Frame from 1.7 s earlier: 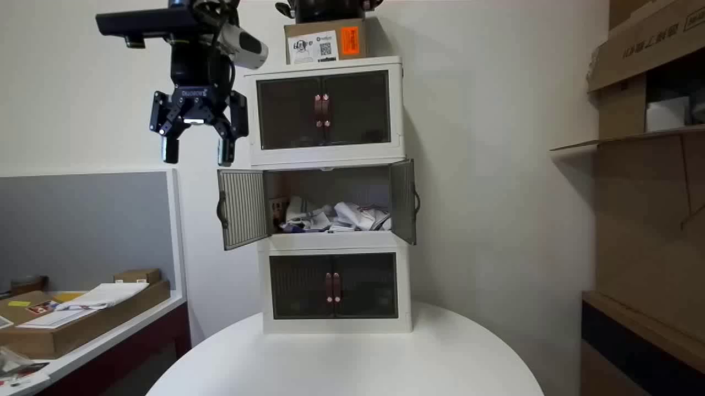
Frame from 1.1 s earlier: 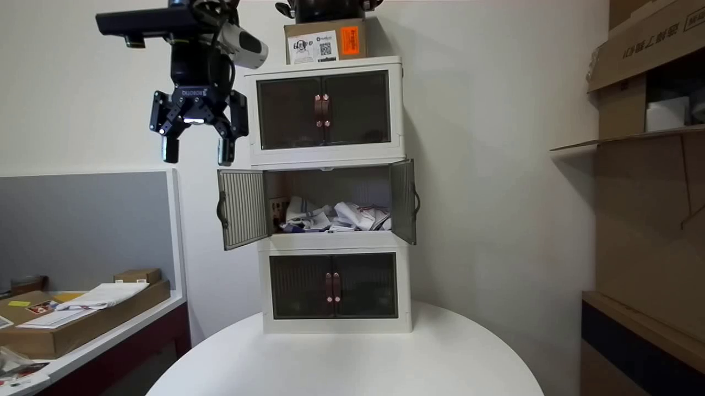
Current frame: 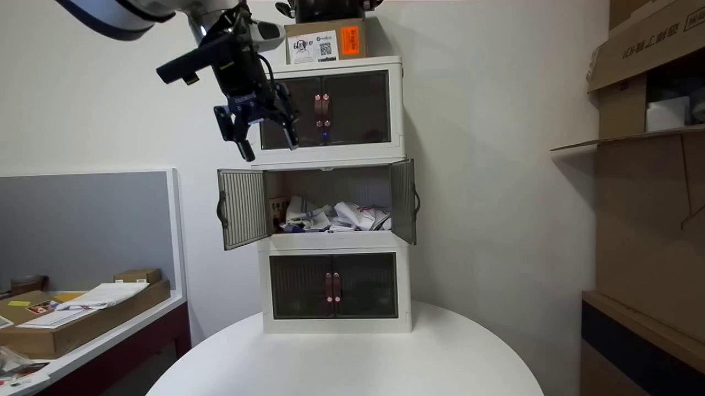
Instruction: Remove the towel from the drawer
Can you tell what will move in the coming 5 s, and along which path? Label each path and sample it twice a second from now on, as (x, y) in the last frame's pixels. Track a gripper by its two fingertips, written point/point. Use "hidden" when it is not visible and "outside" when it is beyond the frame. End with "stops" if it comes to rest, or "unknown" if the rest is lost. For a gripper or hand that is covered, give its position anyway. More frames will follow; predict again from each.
gripper: (295, 149)/(255, 160) (335, 149)/(300, 165) (335, 149)/(301, 165) (352, 159)/(319, 173) (371, 178)/(339, 191) (380, 182)/(351, 196) (381, 184)/(351, 198) (355, 203)/(326, 214) (349, 213)/(322, 225) (353, 203)/(328, 216) (361, 200)/(338, 213)

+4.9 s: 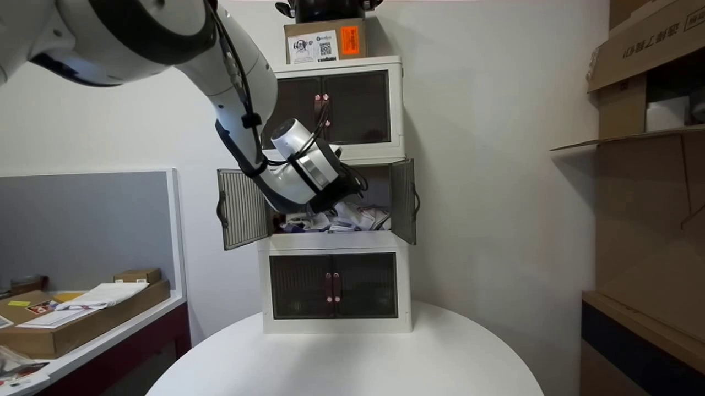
gripper: (359, 199)/(336, 213) (366, 205)/(343, 216) (365, 209)/(342, 216) (368, 216)/(345, 218) (370, 219)/(346, 220) (377, 219)/(353, 218) (384, 224)/(361, 221) (369, 217)/(355, 216) (361, 214)/(359, 214) (355, 215)/(353, 215) (328, 199)/(326, 198)

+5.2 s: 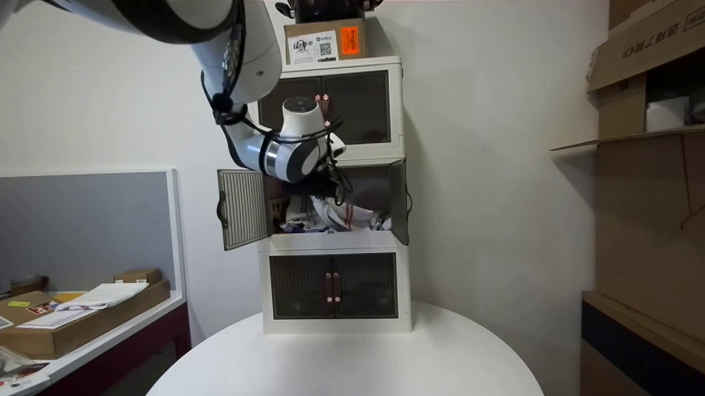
white towel with red stripes: (345, 215) (326, 222) (327, 225) (367, 240) (369, 256) (376, 280) (387, 297) (399, 315) (401, 336) (395, 361) (390, 385)
gripper: (323, 198)/(321, 198) (318, 214)/(316, 214) (330, 211)/(328, 211) (365, 200)/(363, 200) (362, 217)/(360, 217) (370, 238)/(368, 238) (378, 266)/(376, 266) (388, 279)/(387, 279) (379, 279)/(378, 280) (384, 297)/(373, 296) (379, 271)/(355, 270)

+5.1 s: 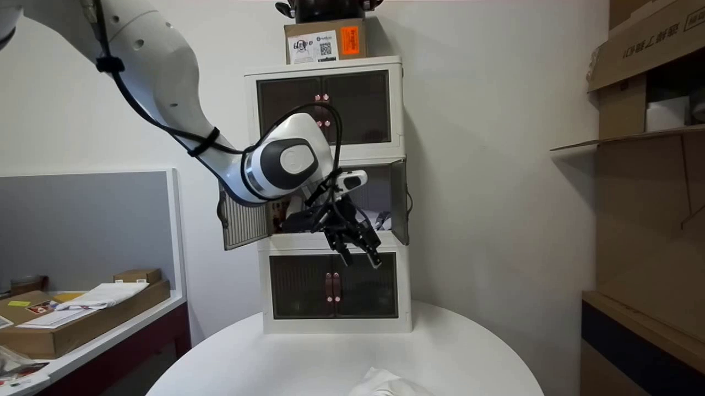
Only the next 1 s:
gripper: (378, 266)/(352, 265) (362, 238)/(332, 236) (347, 232)/(313, 226)

